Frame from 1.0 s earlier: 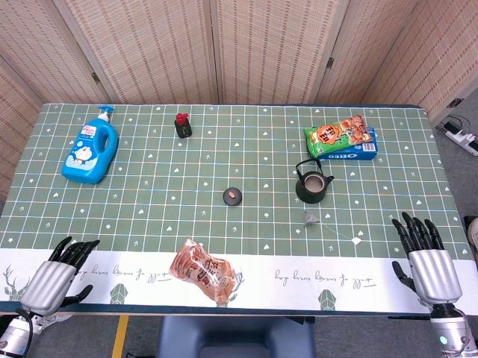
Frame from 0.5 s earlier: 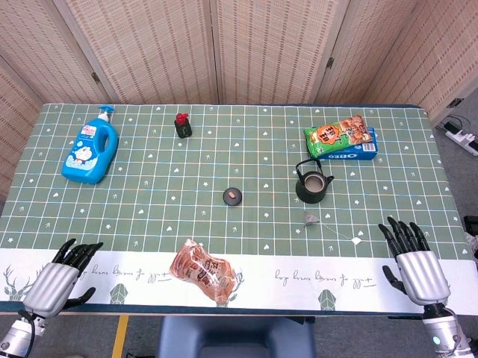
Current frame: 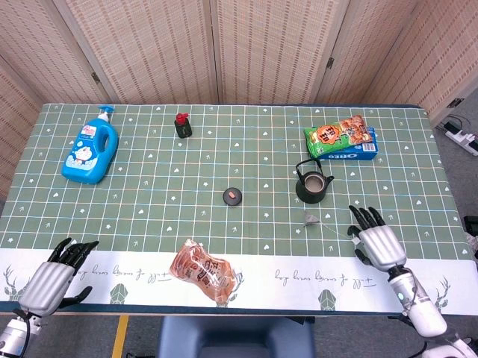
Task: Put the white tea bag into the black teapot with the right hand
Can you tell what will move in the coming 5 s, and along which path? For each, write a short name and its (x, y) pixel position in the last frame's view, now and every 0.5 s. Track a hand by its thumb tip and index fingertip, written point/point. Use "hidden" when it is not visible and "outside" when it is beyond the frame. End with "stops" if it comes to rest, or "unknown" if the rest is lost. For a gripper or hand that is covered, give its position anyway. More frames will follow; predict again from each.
white tea bag: (311, 219) (311, 219) (311, 219) (311, 219) (311, 219) (311, 219) (311, 219) (330, 212) (317, 189) (337, 187) (317, 181)
left hand: (91, 288)/(98, 242) (91, 288)/(98, 242) (91, 288)/(99, 242) (91, 288)/(99, 242) (91, 287)/(99, 242) (91, 286)/(99, 242) (91, 286)/(99, 242) (90, 285)/(97, 241) (86, 282)/(94, 238) (82, 279)/(88, 234) (80, 277)/(85, 233)
right hand: (356, 251)/(350, 232) (359, 247)/(353, 231) (358, 246)/(353, 233) (357, 245)/(353, 236) (357, 244)/(355, 239) (356, 240)/(355, 236) (352, 225)/(351, 220) (350, 201)/(349, 196) (345, 178)/(345, 173) (338, 165)/(338, 160) (335, 165)/(335, 160)

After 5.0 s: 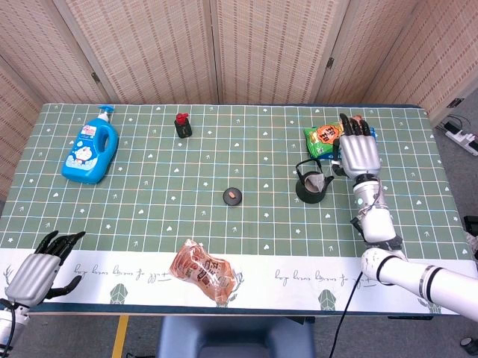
right hand: (335, 165)/(335, 160) (336, 174)/(336, 169) (335, 176)/(336, 171) (346, 195)/(341, 175) (371, 222)/(361, 181) (371, 214)/(362, 173) (338, 224)/(330, 186) (335, 212)/(327, 181) (336, 212)/(326, 181) (326, 212)/(319, 183) (318, 212)/(312, 183)

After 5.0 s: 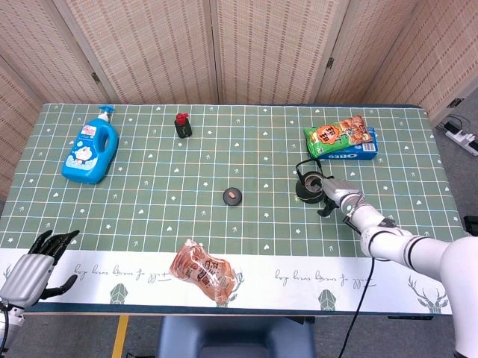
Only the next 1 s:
right hand: (318, 212)/(312, 183) (326, 211)/(319, 180) (385, 235)/(381, 189)

